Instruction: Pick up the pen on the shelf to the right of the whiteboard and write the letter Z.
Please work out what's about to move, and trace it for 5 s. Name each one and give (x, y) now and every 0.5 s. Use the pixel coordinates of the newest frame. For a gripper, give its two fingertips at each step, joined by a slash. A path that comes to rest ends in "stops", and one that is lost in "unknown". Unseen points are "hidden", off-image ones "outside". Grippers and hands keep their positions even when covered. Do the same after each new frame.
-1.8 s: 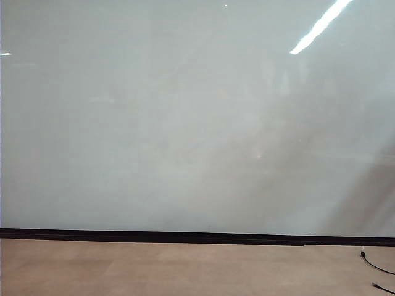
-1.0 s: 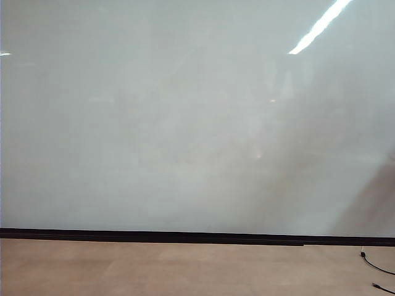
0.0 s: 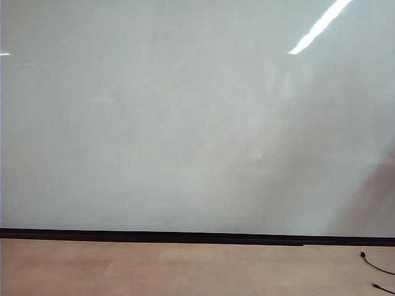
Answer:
white marker pen: hidden hidden hidden hidden hidden hidden hidden hidden (310, 67) (221, 42) (174, 21)
robot's right gripper: outside outside outside outside outside outside outside outside (311, 49)/(316, 50) (220, 33)/(223, 34) (179, 11)/(182, 13)

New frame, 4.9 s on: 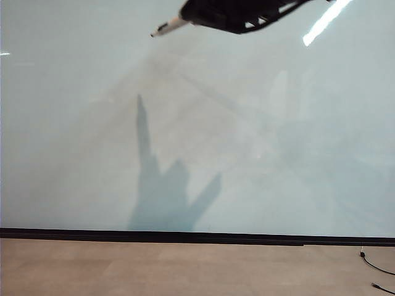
white marker pen: (175, 23) (170, 12) (169, 17) (175, 20) (180, 20) (200, 18) (201, 17) (176, 70) (164, 97) (168, 103) (184, 78)
robot's right gripper: (181, 15)/(184, 17) (171, 5)/(175, 6) (173, 11)/(176, 13) (180, 14)/(184, 15) (184, 14)/(187, 16) (208, 10)/(212, 11) (248, 8)/(252, 8) (181, 68)/(185, 68) (163, 90)/(166, 90) (172, 96)/(176, 96) (186, 70)/(190, 70)

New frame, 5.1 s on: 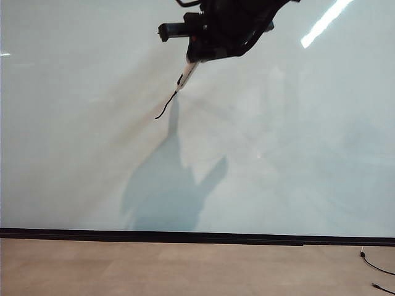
white marker pen: (188, 72) (212, 40) (228, 17) (236, 4) (205, 48) (172, 92) (169, 92) (166, 102) (168, 102) (170, 102) (187, 106)
robot's right gripper: (191, 61)/(195, 60) (215, 24)/(219, 23) outside outside (199, 33)/(203, 33) (171, 82)/(175, 83) (170, 78)/(174, 78) (166, 90)/(170, 91) (170, 91)/(174, 91) (174, 92)/(177, 92) (190, 95)/(194, 96)

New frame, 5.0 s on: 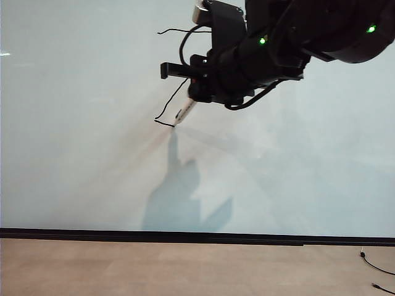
white marker pen: (188, 107) (220, 102) (242, 99) (232, 28) (303, 14) (367, 6) (367, 49) (357, 74) (393, 85) hidden hidden
robot's right gripper: (191, 95)/(195, 96) (225, 90)/(228, 90) (252, 86)/(256, 86) (238, 10)/(242, 11) outside outside (392, 16)/outside (381, 48)/(385, 49) outside outside outside

